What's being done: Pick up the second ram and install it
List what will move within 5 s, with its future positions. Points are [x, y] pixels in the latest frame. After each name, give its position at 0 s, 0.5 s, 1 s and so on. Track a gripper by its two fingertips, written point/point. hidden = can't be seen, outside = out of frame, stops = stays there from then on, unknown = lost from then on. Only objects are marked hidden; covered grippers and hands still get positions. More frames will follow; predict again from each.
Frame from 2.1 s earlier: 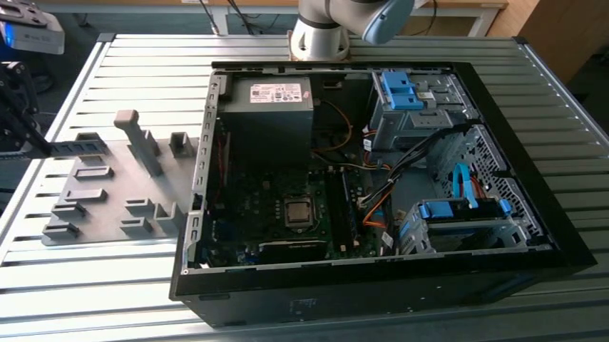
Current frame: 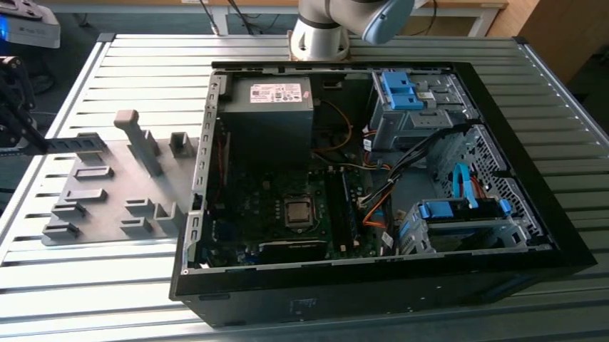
RAM stick: [44, 146] [43, 146] [42, 145] [41, 144] [40, 144] [38, 142] [36, 140] [34, 138] [31, 136] [29, 134] [27, 132]
gripper: [42, 151]/[40, 153] [41, 150]/[40, 153] [40, 149]/[39, 152] [39, 148]/[38, 151] [39, 148]/[37, 150] [38, 147]/[37, 150] [36, 145]/[35, 148] [33, 142]/[32, 145] [31, 140]/[30, 143] [29, 138]/[28, 141] [27, 136]/[26, 139]

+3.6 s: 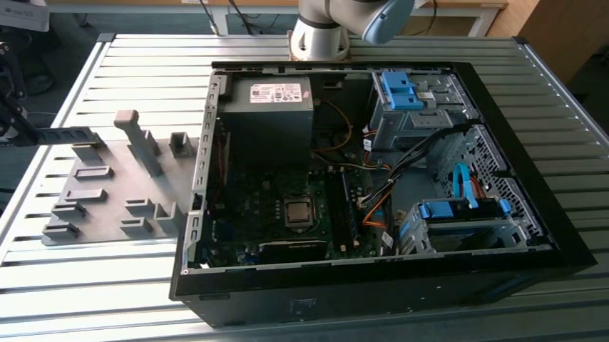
RAM stick: [33, 138] [31, 136] [28, 133] [26, 132] [24, 130] [23, 128] [21, 126] [19, 124] [18, 122] [16, 120] [13, 117]
gripper: [33, 142]/[31, 145] [31, 140]/[29, 143] [29, 138]/[27, 141] [27, 136]/[26, 139] [25, 134]/[24, 137] [23, 133]/[22, 135] [22, 131]/[21, 134] [20, 129]/[19, 132] [18, 128]/[17, 130] [17, 126]/[15, 129] [15, 124]/[13, 127]

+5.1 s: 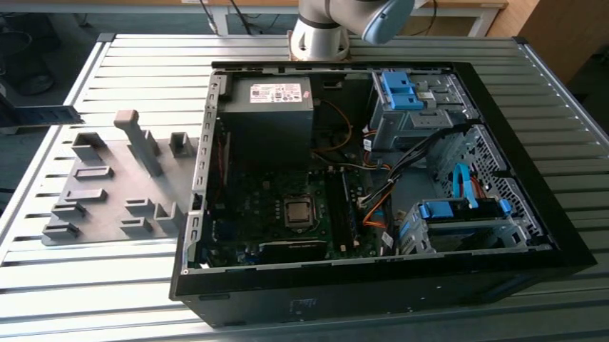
RAM stick: [12, 117] [9, 113] [5, 109] [1, 105] [0, 100] stops
gripper: [14, 123]/[13, 126] [11, 120]/[9, 123] [7, 117]/[6, 120] [3, 113]/[2, 116] outside stops

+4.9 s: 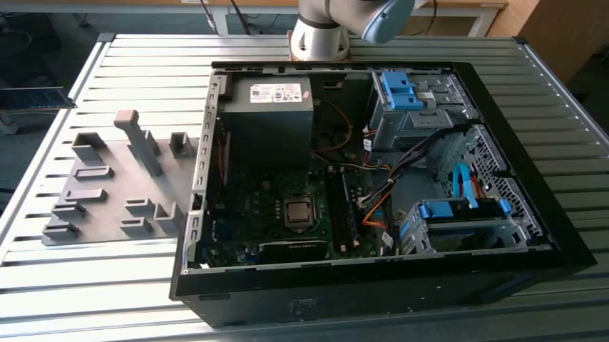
RAM stick: [1, 99] [2, 99] [3, 99] [5, 99] [6, 99] [9, 99] [12, 99] [16, 99] [21, 99] stops
gripper: [1, 107]/outside [3, 107]/[1, 110] [4, 107]/[2, 110] [6, 107]/[5, 110] [9, 107]/[7, 110] [11, 107]/[10, 109] [14, 107]/[13, 109] [18, 106]/[17, 109] [23, 106]/[22, 109] [26, 106]/[25, 109] [28, 106]/[27, 109]

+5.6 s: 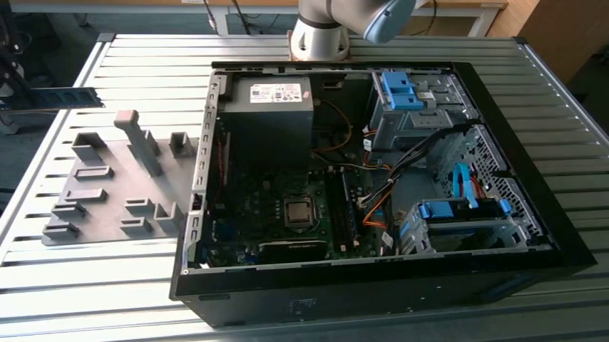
RAM stick: [29, 99] [33, 99] [37, 99] [42, 99] [48, 99] [53, 99] [58, 99] [64, 98] [69, 98] [75, 98] [81, 98]
gripper: [31, 106]/[29, 109] [34, 106]/[32, 109] [38, 106]/[36, 109] [43, 106]/[41, 109] [49, 106]/[47, 109] [54, 106]/[52, 109] [59, 106]/[58, 109] [64, 106]/[63, 109] [69, 106]/[68, 108] [75, 106]/[74, 108] [81, 105]/[80, 108]

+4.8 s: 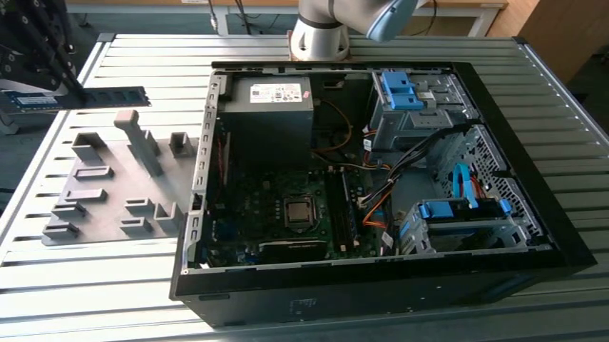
RAM stick: [78, 98] [84, 98] [88, 98] [90, 98] [97, 98] [111, 98] [126, 98] [140, 97] [151, 97] [160, 97] [169, 96]
gripper: [79, 105]/[78, 108] [85, 105]/[83, 108] [89, 105]/[88, 108] [90, 105]/[89, 108] [95, 105]/[94, 108] [110, 105]/[109, 108] [123, 105]/[122, 107] [137, 104]/[136, 107] [149, 104]/[148, 107] [160, 104]/[160, 107] [169, 104]/[168, 106]

